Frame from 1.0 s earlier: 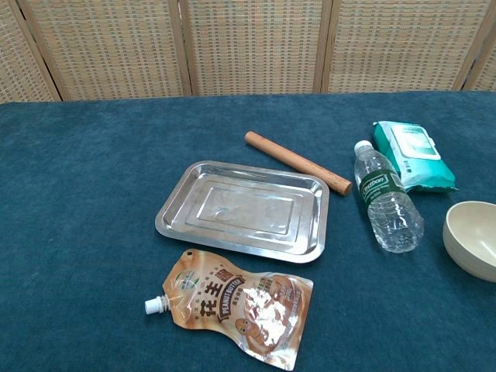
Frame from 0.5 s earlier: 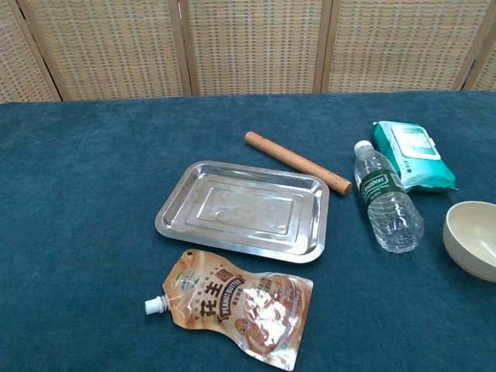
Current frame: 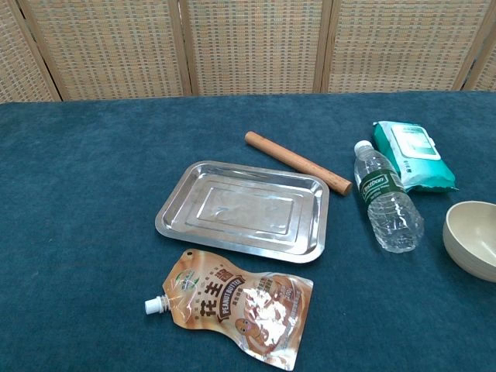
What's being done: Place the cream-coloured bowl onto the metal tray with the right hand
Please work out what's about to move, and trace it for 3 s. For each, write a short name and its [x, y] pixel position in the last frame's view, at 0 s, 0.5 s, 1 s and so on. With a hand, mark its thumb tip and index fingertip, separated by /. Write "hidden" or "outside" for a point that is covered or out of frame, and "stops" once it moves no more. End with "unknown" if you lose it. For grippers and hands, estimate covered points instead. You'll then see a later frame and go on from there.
cream-coloured bowl: [487, 241] [487, 241] [478, 184] [294, 150] [245, 160] [255, 177] [260, 184]
five-fingered robot hand: outside outside outside [335, 169]/[328, 160] [274, 177]/[268, 167] [291, 190]/[272, 169] [331, 180]/[262, 108]

